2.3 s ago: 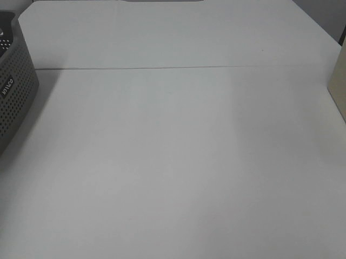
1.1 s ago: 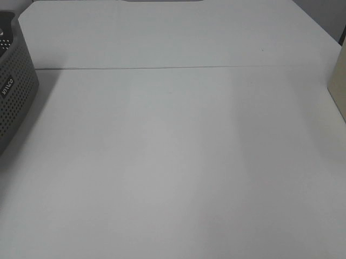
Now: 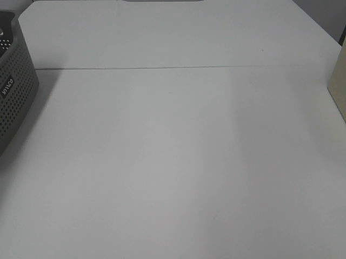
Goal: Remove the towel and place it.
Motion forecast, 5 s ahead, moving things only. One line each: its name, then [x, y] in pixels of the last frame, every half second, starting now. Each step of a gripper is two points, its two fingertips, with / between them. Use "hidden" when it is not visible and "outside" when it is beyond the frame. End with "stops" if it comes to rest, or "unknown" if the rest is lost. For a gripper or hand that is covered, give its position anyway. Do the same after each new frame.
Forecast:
dark navy towel: hidden hidden hidden [12, 42] [40, 40] [64, 37] [73, 35] [81, 35] [89, 37] [96, 38] [99, 37]
right gripper: outside outside outside outside outside [261, 44]/[290, 19] [185, 41]/[196, 24] [147, 42]/[144, 28] [154, 56]/[149, 44] [160, 70]/[157, 59] [174, 56]/[172, 46]

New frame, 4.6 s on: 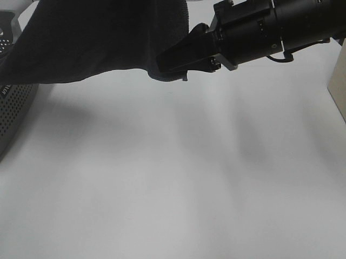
dark navy towel: [97, 38] [100, 37] [102, 35] [195, 73] [207, 62] [208, 46] [178, 49] [165, 46] [184, 40] [186, 39] [190, 41]
right gripper: [161, 70]/[157, 59] [178, 52]/[175, 43] outside outside outside outside outside outside outside outside outside

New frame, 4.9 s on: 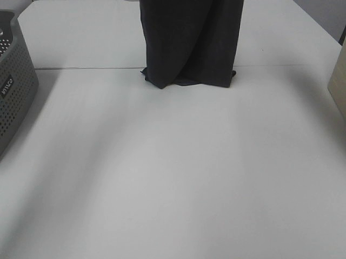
dark navy towel: [191, 41] [186, 43] [185, 43] [164, 56] [176, 86] [176, 134] [183, 162] [190, 187] stops
left gripper: outside outside outside [42, 29]/[49, 22] [42, 98]/[50, 87] [57, 163]/[69, 150] outside outside outside outside outside

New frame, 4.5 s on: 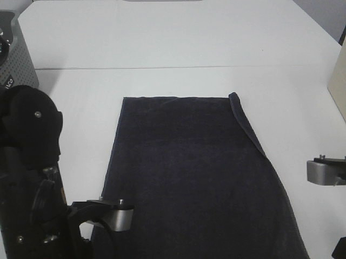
left gripper: outside outside outside outside outside outside outside [103, 221]/[115, 212] [71, 142]/[99, 139] [66, 90]/[102, 87] [91, 93]/[122, 86]
right gripper: outside outside outside outside outside outside [292, 242]/[332, 241] [291, 194]/[341, 189] [293, 105]/[345, 111] [275, 72]/[319, 85] [250, 81]/[286, 92]

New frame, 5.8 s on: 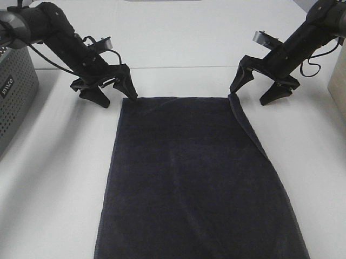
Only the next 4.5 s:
dark navy towel: [191, 187] [191, 187] [193, 187] [194, 188] [194, 188] [193, 188] [190, 181] [185, 171] [180, 163] [179, 164]
left gripper: [106, 107]/[135, 100] [117, 110]/[147, 103] [137, 111]/[166, 104] [145, 112]/[163, 107] [148, 113]/[155, 111] [145, 110]/[149, 108] [143, 92]/[147, 90] [145, 67]/[150, 65] [150, 49]/[154, 45] [150, 54]/[154, 52]
right gripper: [232, 93]/[263, 105] [213, 96]/[245, 101] [217, 99]/[245, 101] [224, 100]/[238, 101] [230, 100]/[236, 101] [233, 100]/[237, 101] [228, 77]/[231, 78] [222, 49]/[225, 51] [221, 37]/[225, 40] [219, 43]/[223, 45]

